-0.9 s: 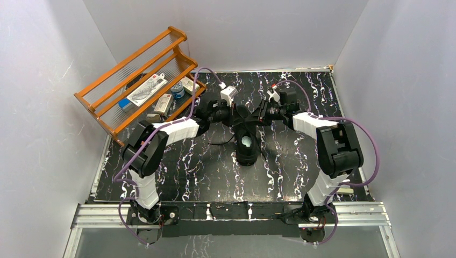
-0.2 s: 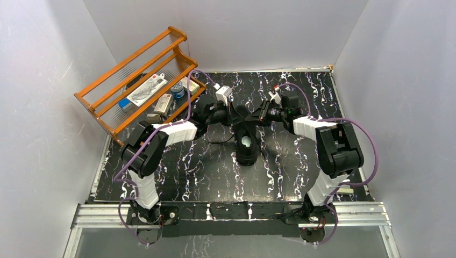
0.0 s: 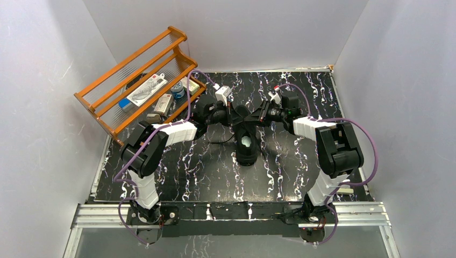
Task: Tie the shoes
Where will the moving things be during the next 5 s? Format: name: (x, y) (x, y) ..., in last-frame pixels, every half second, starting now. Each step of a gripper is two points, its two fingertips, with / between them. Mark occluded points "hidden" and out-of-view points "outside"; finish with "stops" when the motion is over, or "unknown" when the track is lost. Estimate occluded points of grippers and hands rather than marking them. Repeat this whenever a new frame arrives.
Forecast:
robot's left gripper: (244, 119)/(244, 119) (242, 120)/(243, 120) (230, 119)/(237, 121) (235, 125)/(239, 125) (236, 125)/(236, 125) (234, 131)/(234, 131) (228, 137)/(228, 137) (222, 142)/(222, 142) (220, 142)/(220, 142) (211, 151)/(211, 151) (220, 144)/(224, 144)
robot's right gripper: (244, 119)/(246, 120) (245, 120)/(245, 120) (247, 121)/(247, 121) (248, 121)/(248, 121) (248, 121)/(248, 121) (253, 121)/(253, 121) (259, 124)/(259, 124) (266, 123)/(266, 123) (271, 123)/(271, 123) (288, 120)/(288, 120) (271, 115)/(275, 115)

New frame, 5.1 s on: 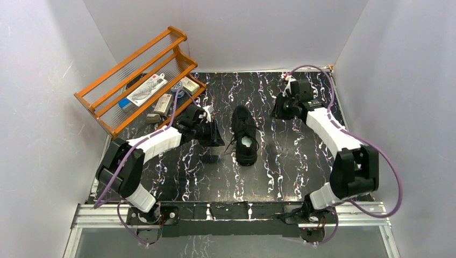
robot's left gripper: (220, 144)/(224, 144) (217, 136)/(226, 136) (227, 141)/(234, 140) (231, 137)/(237, 136) (233, 137)/(236, 137) (234, 136)/(236, 136) (232, 140)/(232, 140) (226, 146)/(226, 146) (221, 144)/(225, 145) (204, 112)/(221, 113) (152, 64)/(175, 66)
robot's right gripper: (271, 115)/(275, 116) (264, 110)/(276, 111) (252, 123)/(262, 128) (261, 123)/(268, 132) (256, 126)/(259, 131) (257, 127)/(257, 127) (261, 128)/(261, 128) (267, 128)/(267, 128) (266, 117)/(275, 123) (284, 110)/(303, 115) (304, 92)/(328, 89)

